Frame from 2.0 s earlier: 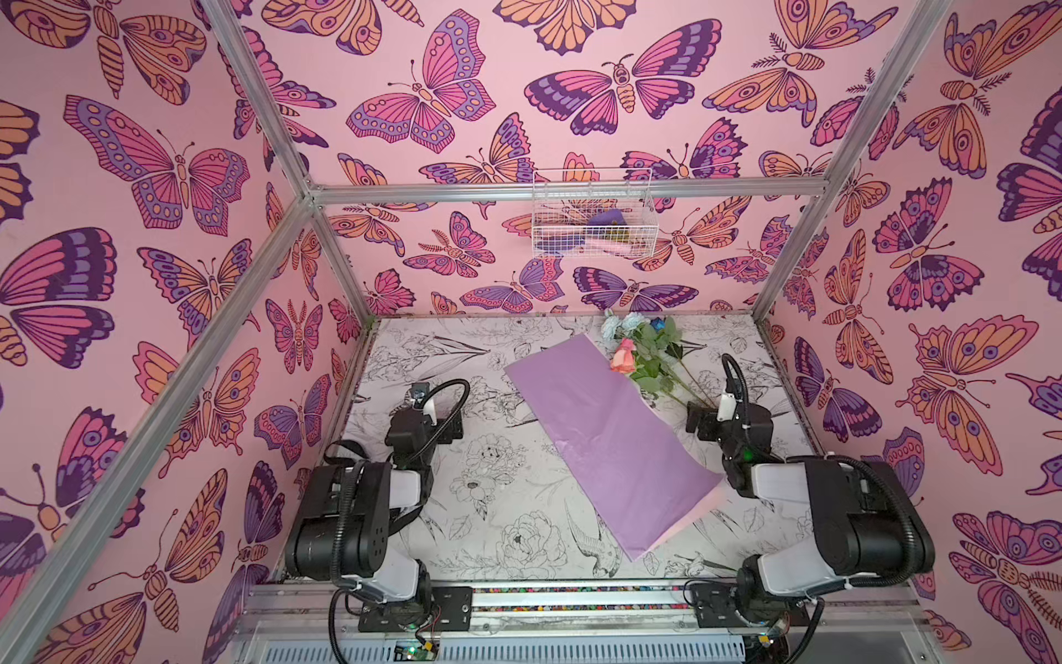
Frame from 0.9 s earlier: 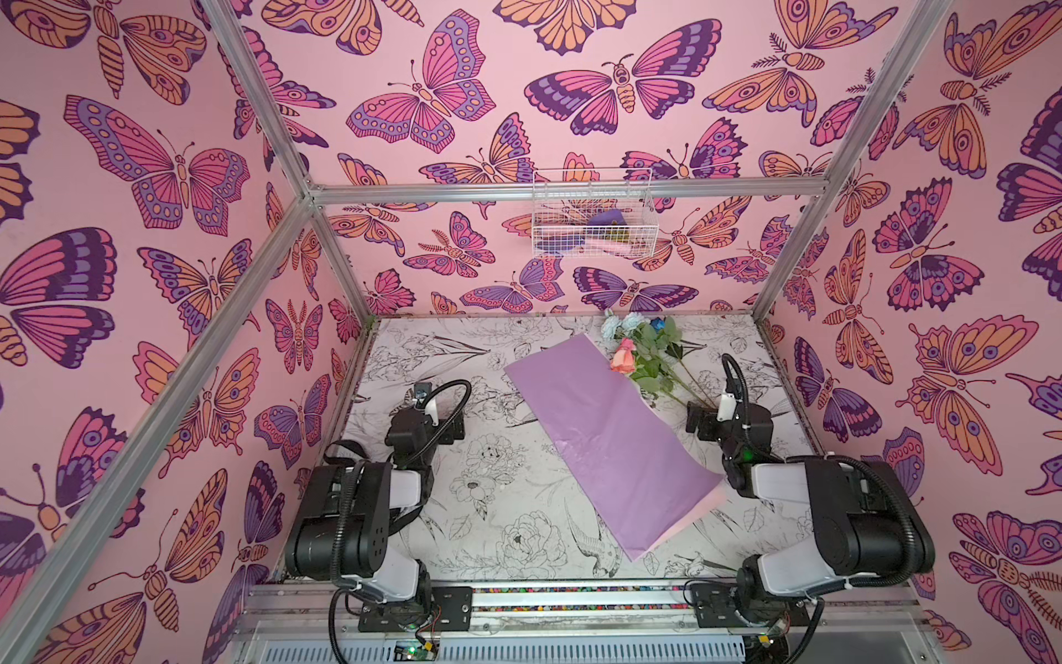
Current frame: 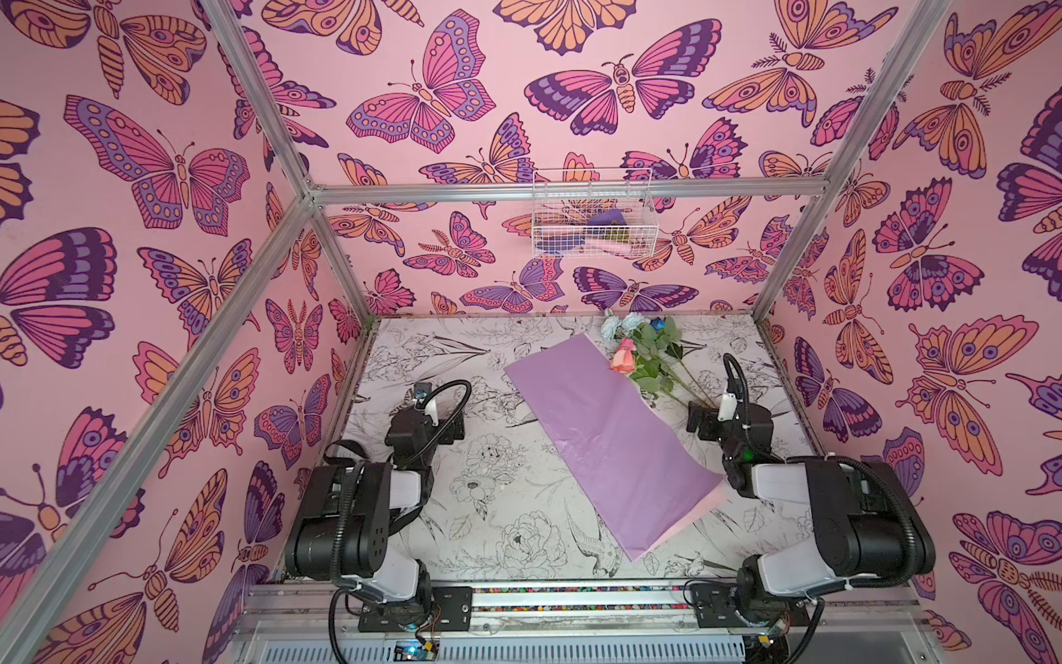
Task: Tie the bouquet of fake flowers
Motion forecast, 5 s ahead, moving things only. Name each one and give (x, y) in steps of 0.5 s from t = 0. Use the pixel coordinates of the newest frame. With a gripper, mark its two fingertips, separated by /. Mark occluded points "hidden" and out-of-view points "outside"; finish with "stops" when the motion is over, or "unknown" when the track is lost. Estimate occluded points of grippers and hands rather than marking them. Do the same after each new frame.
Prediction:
pink and purple wrapping paper: (611, 443) (611, 443) (611, 443) (611, 443) (610, 443) (606, 442) (598, 437) (580, 435) (577, 437) (572, 437) (565, 437)
robot's left gripper: (421, 405)/(460, 406) (412, 392)/(455, 391) (472, 425)/(508, 424) (510, 459)/(547, 463) (507, 462)/(545, 464) (502, 458)/(541, 460) (524, 461)/(557, 481) (528, 471)/(561, 486) (537, 465)/(557, 472) (536, 470)/(537, 470) (522, 462)/(523, 462)
robot's right gripper: (690, 404)/(729, 407) (717, 384)/(758, 400) (717, 442)/(746, 463) (700, 491)/(720, 511) (687, 489)/(695, 496) (657, 458)/(658, 459) (578, 436)/(579, 436) (546, 433)/(547, 433) (543, 436)/(544, 436) (561, 415)/(581, 413) (615, 436)/(626, 437)

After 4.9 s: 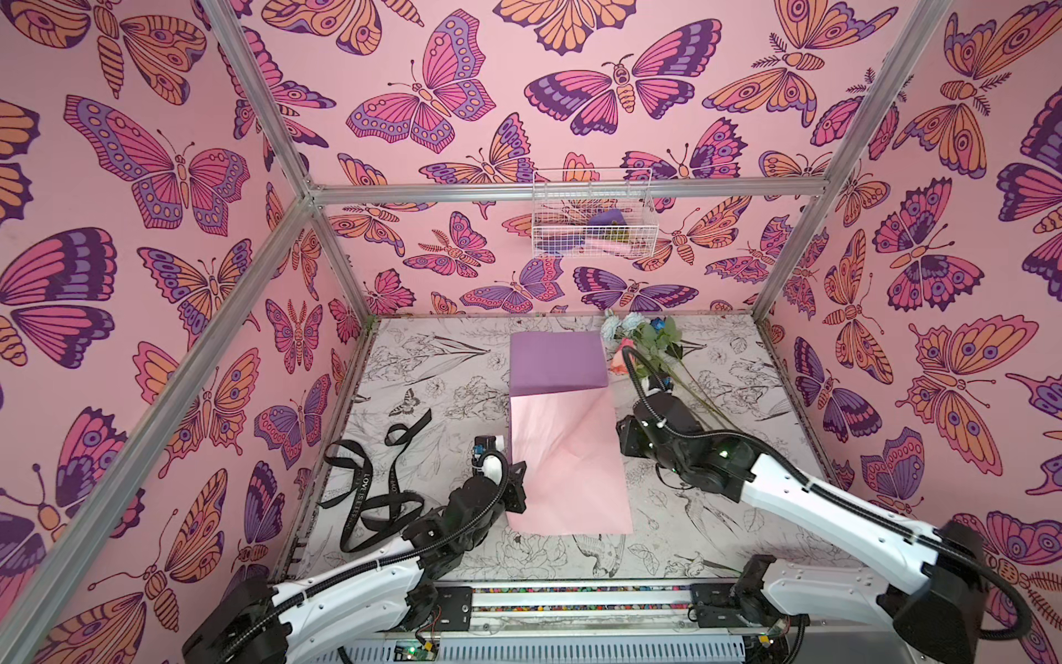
pink and purple wrapping paper: (566, 437) (561, 437) (543, 438) (520, 427) (512, 431) (524, 442) (535, 442) stops
robot's left gripper: (523, 463)/(524, 463) (517, 461)/(517, 461) (482, 459)/(483, 459) (443, 474)/(444, 473) (426, 488)/(427, 488) (428, 475)/(429, 474) (453, 454)/(453, 454) (454, 448)/(455, 447) (455, 449)/(456, 449) (461, 448)/(462, 448) (478, 439)/(479, 439)
robot's right gripper: (616, 426)/(632, 428) (592, 454)/(600, 454) (591, 464)/(596, 464) (599, 472)/(601, 472) (598, 493)/(598, 493) (604, 509)/(604, 509) (624, 512)/(624, 512) (623, 477)/(646, 482) (591, 424)/(618, 421) (602, 434)/(629, 434) (629, 448)/(657, 454)

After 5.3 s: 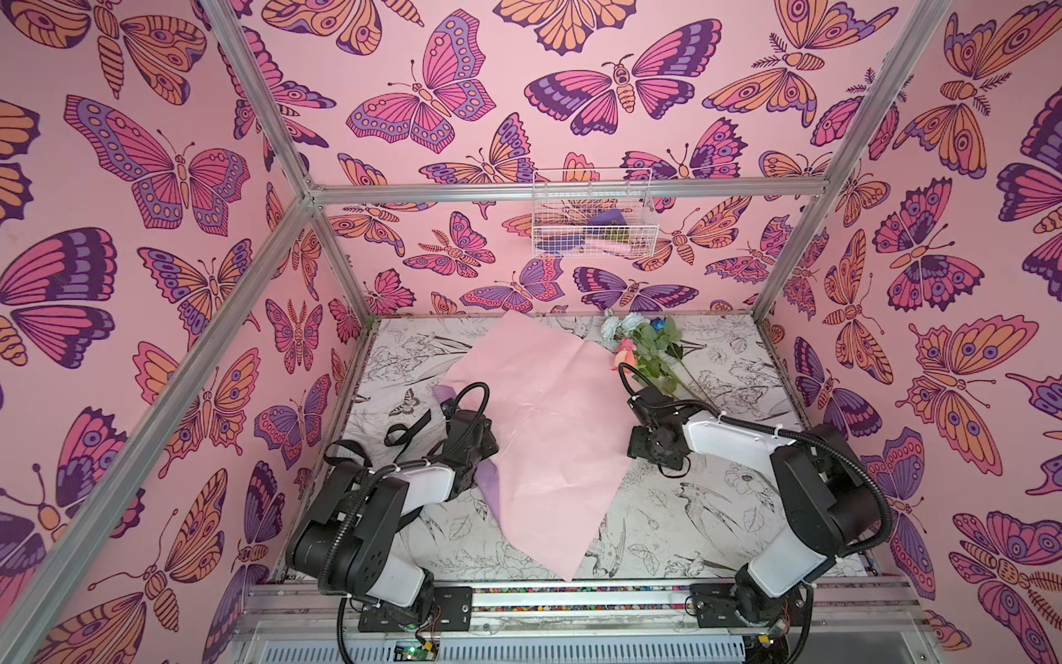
pink and purple wrapping paper: (543, 437) (544, 434) (543, 430) (546, 432) (554, 433) stops
peach fake rose: (677, 402) (677, 402) (678, 403) (684, 408) (703, 423) (722, 439) (730, 445) (730, 445) (730, 445) (728, 443) (719, 443)
robot's left gripper: (482, 435)/(482, 435) (489, 432)/(489, 431) (490, 433)/(491, 433) (491, 435)/(491, 435) (496, 429)/(497, 429) (463, 434)/(485, 422) (451, 444)/(487, 427) (499, 469)/(536, 462) (501, 475)/(536, 470) stops
robot's right gripper: (634, 451)/(663, 459) (616, 425)/(638, 436) (612, 423)/(616, 426) (631, 433)/(632, 433) (666, 448)/(666, 448) (660, 444)/(674, 456) (696, 430)/(721, 443) (708, 419)/(735, 423) (705, 429)/(729, 428) (705, 424)/(717, 423) (705, 415)/(706, 415)

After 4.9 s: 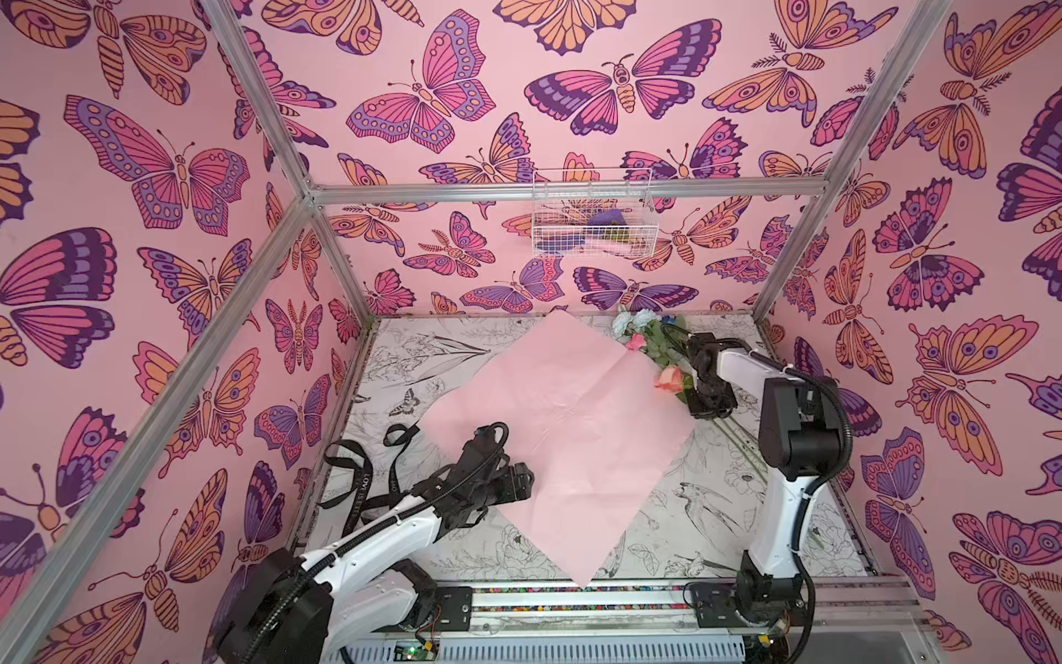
peach fake rose: (725, 442) (699, 440) (667, 427) (593, 408) (565, 389) (555, 381) stops
robot's left gripper: (500, 483)/(532, 477) (500, 486)/(532, 479) (494, 480)/(527, 473) (466, 473)/(497, 461) (469, 477)/(493, 467) (474, 477)/(496, 468) (474, 476)/(497, 468) (473, 475)/(496, 466) (472, 473)/(494, 465) (471, 472)/(492, 464) (469, 465)/(491, 457)
robot's right gripper: (705, 418)/(710, 418) (704, 410)/(705, 410) (664, 400)/(665, 401) (582, 374)/(582, 374) (554, 353)/(555, 353) (555, 360)/(555, 360) (545, 347)/(552, 349) (564, 353)/(575, 354) (683, 357)/(697, 361) (700, 367)/(713, 369) (696, 372)/(708, 373)

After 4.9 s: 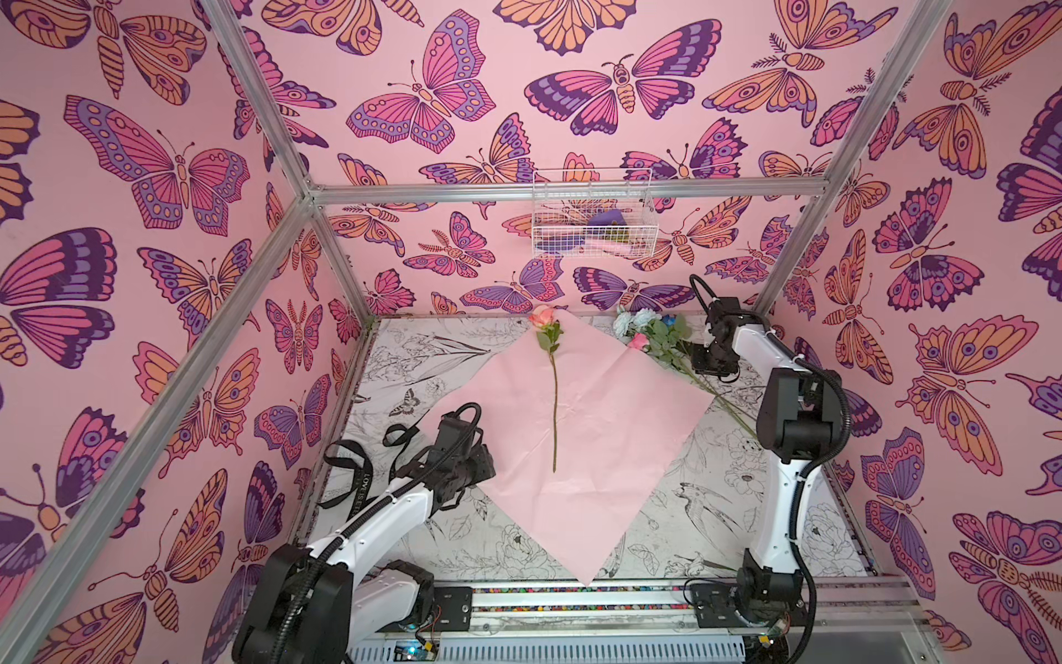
dark blue fake rose: (712, 380) (712, 380) (716, 374) (720, 369) (679, 377) (608, 386) (581, 373) (566, 372) stops
robot's right gripper: (696, 371)/(708, 372) (696, 376)/(705, 377) (700, 376)/(701, 376) (715, 359)/(716, 359) (676, 355)/(677, 356) (597, 368)/(598, 368) (573, 358)/(573, 358) (558, 357)/(560, 358) (561, 361)/(568, 364) (641, 370)/(652, 371) (717, 438)/(732, 442)

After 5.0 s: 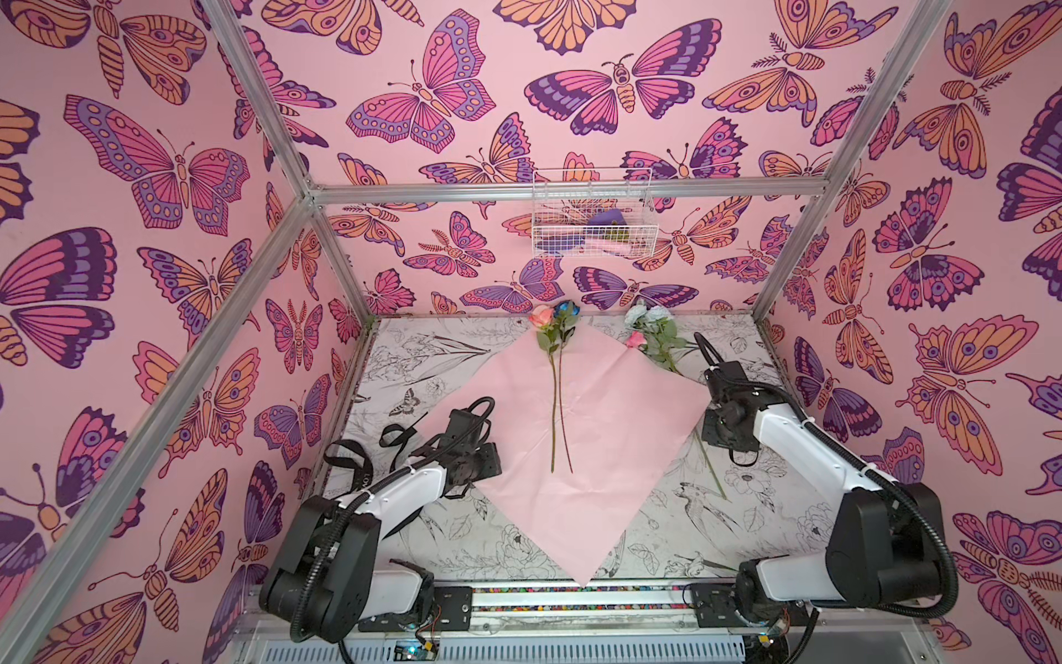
pale blue fake flower sprig: (675, 378) (675, 378) (681, 378) (702, 372) (712, 364) (687, 365) (668, 376) (665, 378) (667, 376) (641, 369) (608, 361)
pink fake rosebud: (695, 387) (695, 387) (695, 387) (712, 381) (720, 378) (714, 381) (705, 384) (704, 385) (704, 385) hidden hidden
robot's right gripper: (717, 438)/(732, 442) (694, 451)/(713, 455) (702, 437)/(711, 440) (706, 430)/(708, 431) (704, 418)/(706, 418) (696, 406)/(697, 407) (672, 417)/(682, 420) (660, 402)/(671, 406) (666, 400)/(667, 400) (671, 376)/(672, 377) (619, 378)/(620, 379)

